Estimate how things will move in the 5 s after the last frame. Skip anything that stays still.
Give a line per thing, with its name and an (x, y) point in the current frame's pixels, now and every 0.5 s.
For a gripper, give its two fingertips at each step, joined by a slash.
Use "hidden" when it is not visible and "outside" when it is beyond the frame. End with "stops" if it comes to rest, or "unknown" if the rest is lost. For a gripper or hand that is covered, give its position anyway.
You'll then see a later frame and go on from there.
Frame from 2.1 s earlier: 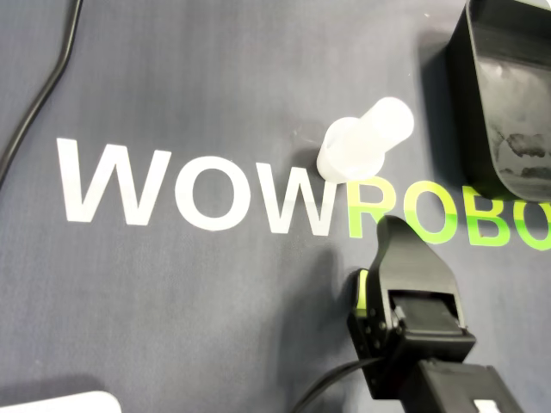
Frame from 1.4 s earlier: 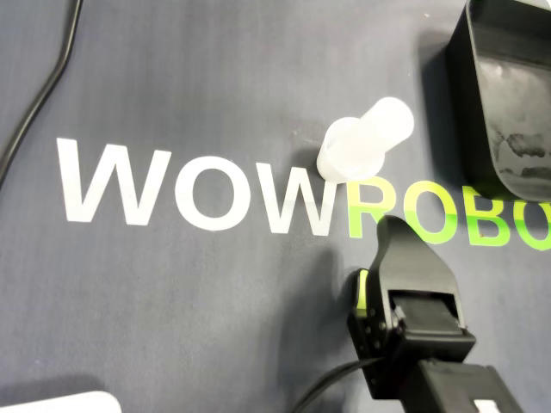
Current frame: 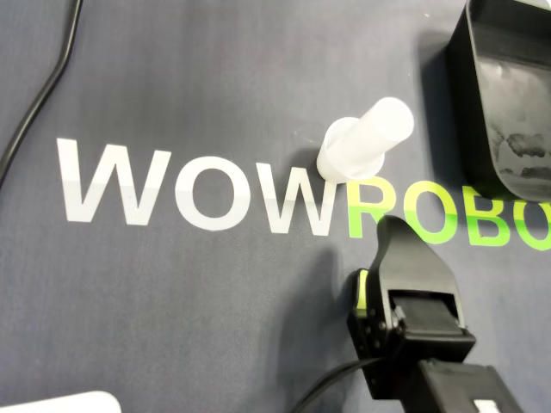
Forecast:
gripper: (361, 241)/(353, 270) (362, 241)/(354, 270) (362, 241)/(354, 270) (361, 241)/(354, 270) (361, 241)/(353, 270) (361, 241)/(353, 270) (362, 233)/(354, 263) (391, 164)/(385, 198) (454, 32)/(487, 57) (400, 61)/(444, 72) (361, 147)/(399, 153)

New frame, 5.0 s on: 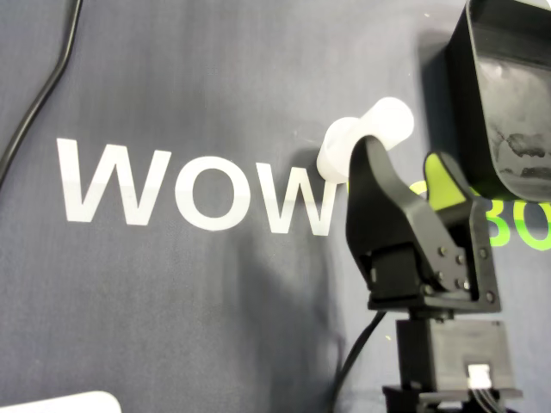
white plastic tube: (369, 139) (369, 139) (369, 139) (369, 139) (369, 139) (369, 140) (374, 141) (388, 140) (451, 95) (538, 7) hidden
gripper: (361, 147)/(399, 153) (362, 159)/(398, 168) (351, 135)/(385, 143) (331, 111)/(365, 117) (323, 104)/(358, 108) (329, 108)/(351, 110) (340, 110)/(347, 111) (361, 99)/(367, 100) (441, 20)/(448, 24) outside outside

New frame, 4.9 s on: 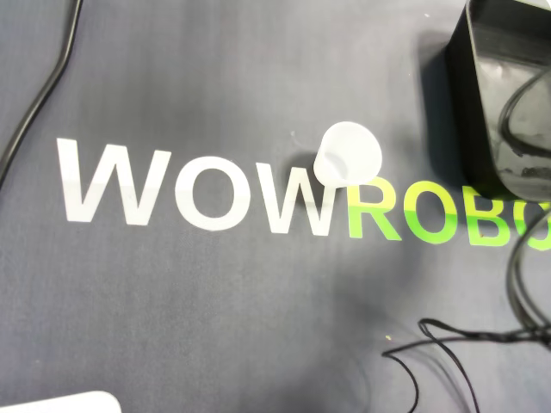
white plastic tube: hidden hidden hidden hidden hidden (439, 47) (415, 69) (385, 95) (362, 130) (366, 140) (366, 140)
gripper: outside outside outside outside outside outside (369, 30)/(377, 30) (340, 79)/(347, 79) (325, 87)/(346, 87) outside (407, 156)/(402, 187)

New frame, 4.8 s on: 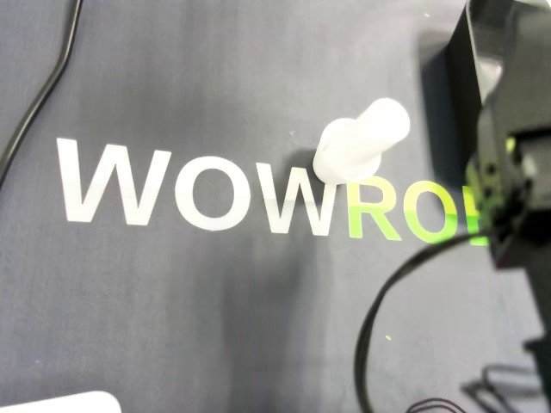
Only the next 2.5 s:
gripper: (473, 47)/(464, 91) (365, 224)/(357, 256) (358, 240)/(350, 271) stops

